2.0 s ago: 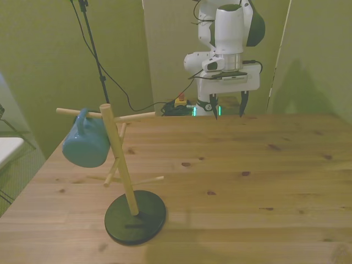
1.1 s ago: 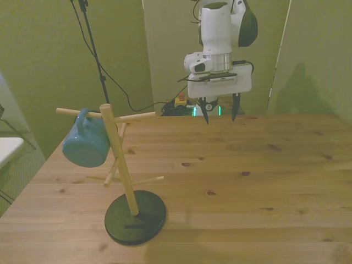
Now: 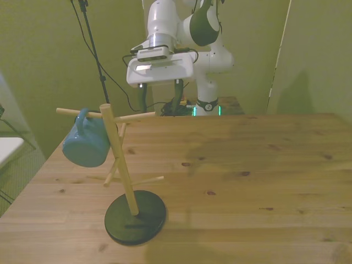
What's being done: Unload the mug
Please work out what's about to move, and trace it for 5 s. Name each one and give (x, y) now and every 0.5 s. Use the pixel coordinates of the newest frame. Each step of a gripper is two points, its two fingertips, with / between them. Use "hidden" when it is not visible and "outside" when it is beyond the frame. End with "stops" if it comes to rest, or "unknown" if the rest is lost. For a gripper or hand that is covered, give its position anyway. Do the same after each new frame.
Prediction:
blue mug: (88, 140) (88, 140) (88, 140) (87, 139) (86, 137) (87, 137) (91, 137) (90, 133) (85, 128) (82, 123) (80, 118)
gripper: (147, 117)/(174, 115) (111, 109)/(136, 106) (84, 120)/(108, 118) (78, 132)/(104, 131) (70, 143)/(99, 144) (69, 149)/(99, 149) (74, 150)/(93, 151) (79, 149)/(83, 149) (72, 146)/(72, 146) (74, 120)/(74, 120) (78, 132)/(78, 132)

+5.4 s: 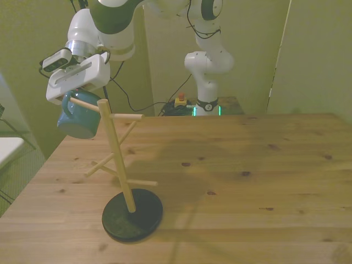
blue mug: (79, 114) (93, 111) (119, 107) (153, 107) (171, 116) (188, 125) (197, 135) (200, 148) (202, 158) (200, 163) (199, 168)
gripper: (71, 130)/(71, 130) (72, 126)/(72, 126) (109, 124)/(109, 124) (154, 115)/(154, 115) (184, 121)/(184, 121) (182, 128)/(182, 128) (182, 140)/(182, 140) (182, 149)/(182, 149) (188, 165)/(188, 165) (186, 170)/(186, 170) (185, 171)/(185, 171)

